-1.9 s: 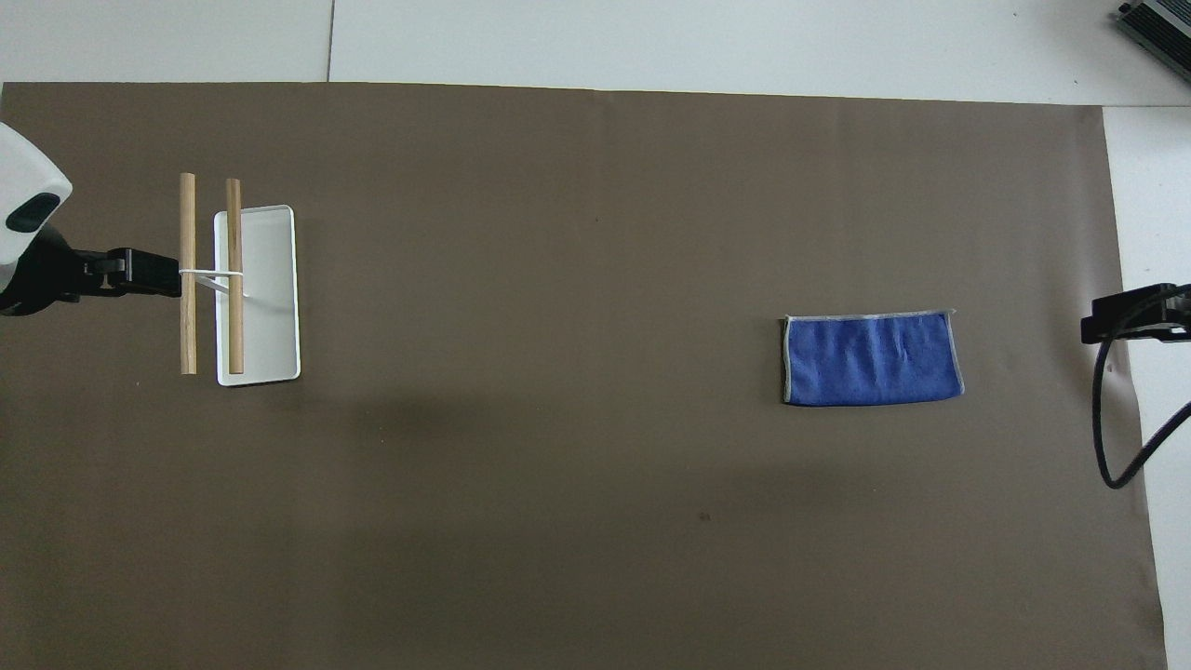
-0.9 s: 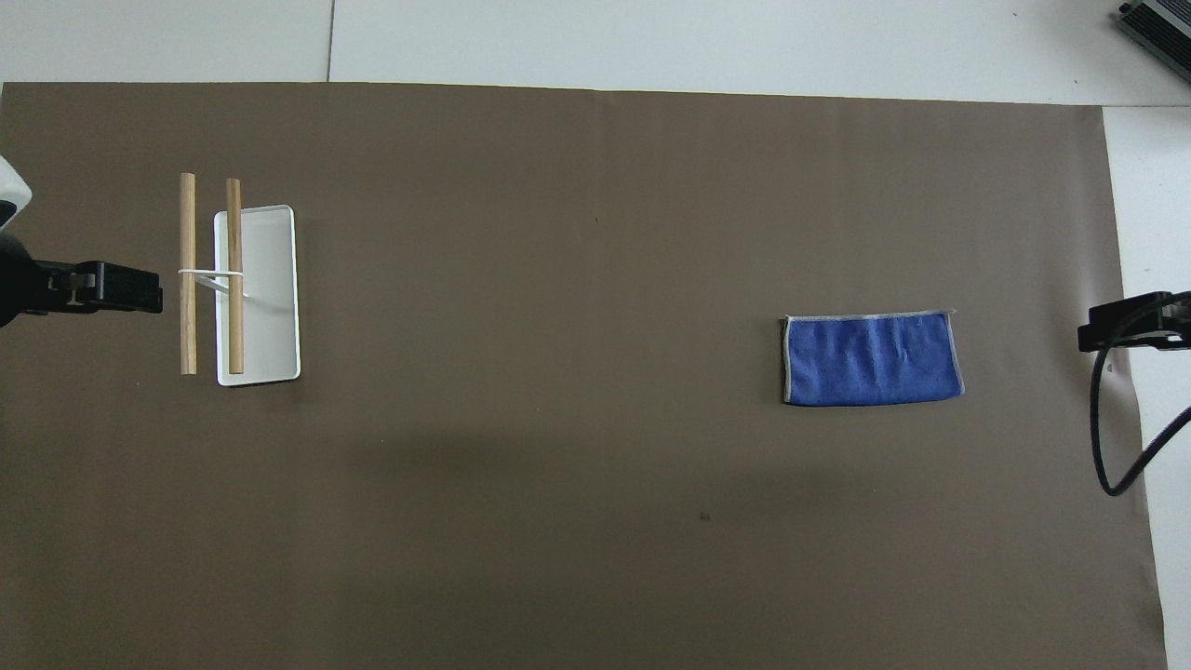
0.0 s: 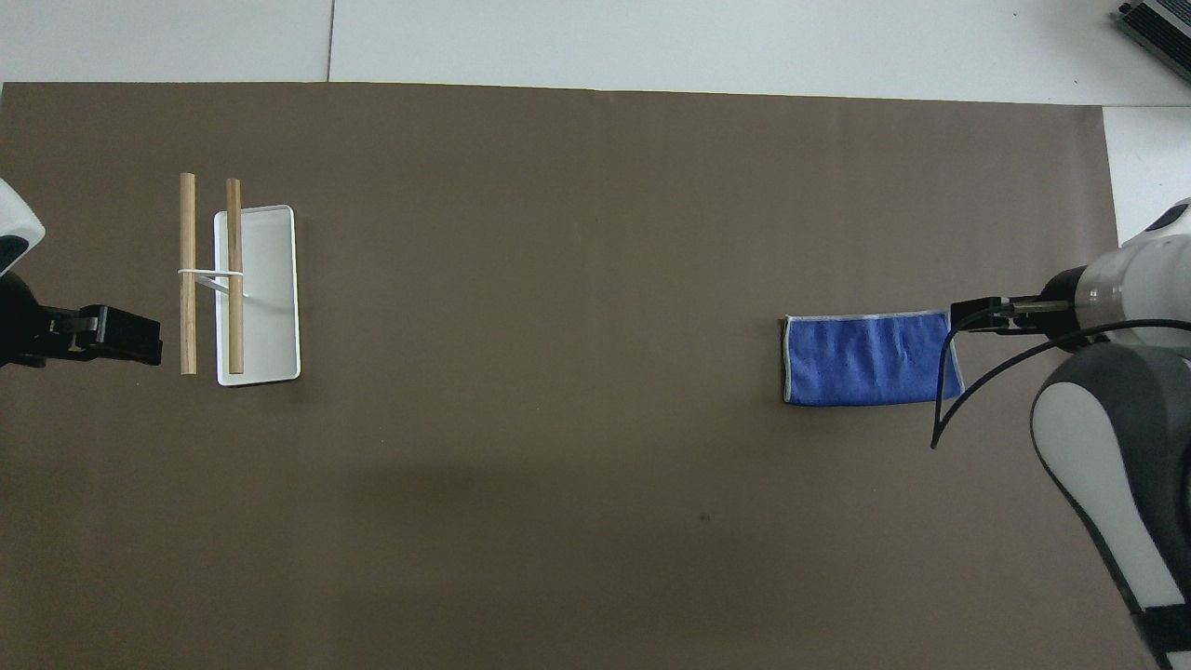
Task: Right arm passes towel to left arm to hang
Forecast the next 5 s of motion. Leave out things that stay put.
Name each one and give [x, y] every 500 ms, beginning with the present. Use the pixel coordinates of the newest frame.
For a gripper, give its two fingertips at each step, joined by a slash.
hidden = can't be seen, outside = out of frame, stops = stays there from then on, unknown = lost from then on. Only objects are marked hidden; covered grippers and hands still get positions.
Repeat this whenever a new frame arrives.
blue towel: [873, 359] [873, 359] [873, 359] [873, 359] [871, 357] [860, 351] [842, 324] [762, 292] [667, 266] [584, 273] [527, 286]
robot's left gripper: [147, 351]/[38, 355] [150, 359]/[42, 363] [154, 370]/[46, 374] [152, 370]/[44, 374] [140, 369]/[32, 375] [140, 369]/[32, 375] [140, 369]/[32, 375] [140, 369]/[32, 375] [140, 369]/[32, 375] [182, 373]/[75, 373] [245, 287]/[164, 340]
robot's right gripper: [1039, 323]/[956, 322] [957, 341]/[889, 342] [933, 360]/[869, 361] [924, 369]/[862, 368] [907, 367]/[874, 367] [881, 359]/[872, 358] [873, 331]/[864, 330] [783, 294]/[776, 289] [682, 271]/[678, 261] [582, 267]/[582, 255] [551, 277]/[552, 265]

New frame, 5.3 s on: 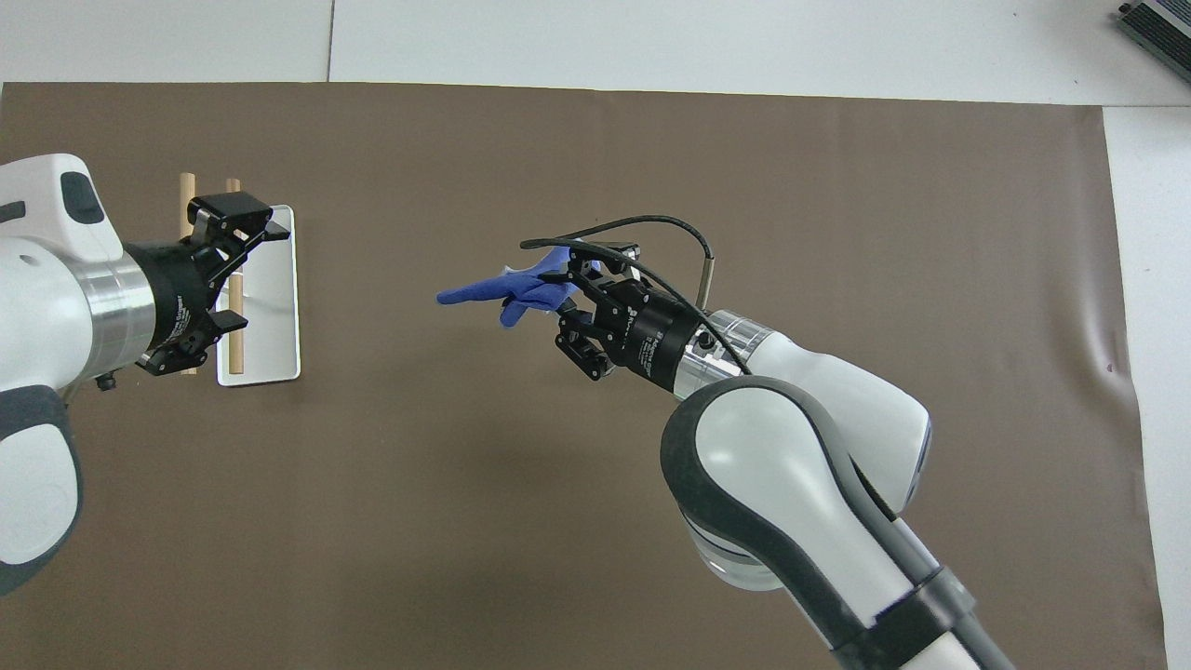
blue towel: [515, 290] [499, 298] [485, 300] [474, 302] [479, 297] [450, 285] [379, 262] [298, 259] [184, 248] [181, 244] [205, 246]
robot's left gripper: [273, 232]/[235, 314] [311, 206]/[314, 295] [387, 218]/[395, 302] [416, 224]/[424, 296] [432, 254]/[432, 258] [406, 242]/[406, 244] [346, 214]/[346, 215] [238, 212]/[238, 214] [70, 209]/[70, 211] [98, 201]/[98, 203] [122, 189]/[121, 190]
robot's right gripper: [538, 284]/[540, 272] [517, 297]/[518, 285] [509, 296]/[512, 284] [498, 305]/[501, 292] [496, 306]/[499, 294] [505, 306]/[510, 285] [586, 311]/[573, 252] [691, 264]/[649, 230] [737, 236]/[680, 225] [851, 225]/[788, 243] [960, 213]/[887, 256]

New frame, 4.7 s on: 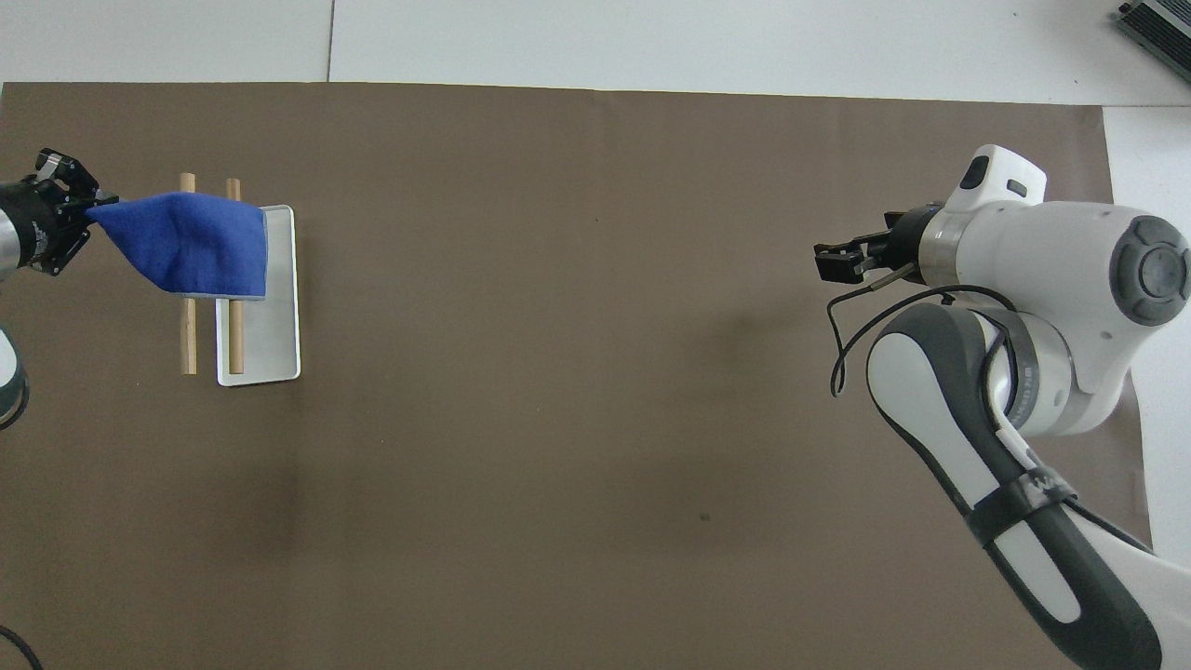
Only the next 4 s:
blue towel: [192, 244] [211, 246] [216, 246] stops
robot's left gripper: [102, 194]/[102, 196] [146, 189]/[146, 190] [158, 186]/[153, 209] [105, 129]/[94, 201] [126, 143]/[99, 217] [202, 235]/[132, 289] [95, 302]/outside [45, 256]/outside [13, 262]/outside
robot's right gripper: [889, 220]/[824, 252] [986, 216]/[906, 255] [1069, 264]/[971, 272] [1108, 303]/[1012, 290] [1103, 307]/[1008, 294] [1136, 305]/[1034, 299] [1163, 308]/[1061, 300] [1158, 330]/[1059, 320] [1158, 330]/[1058, 321]

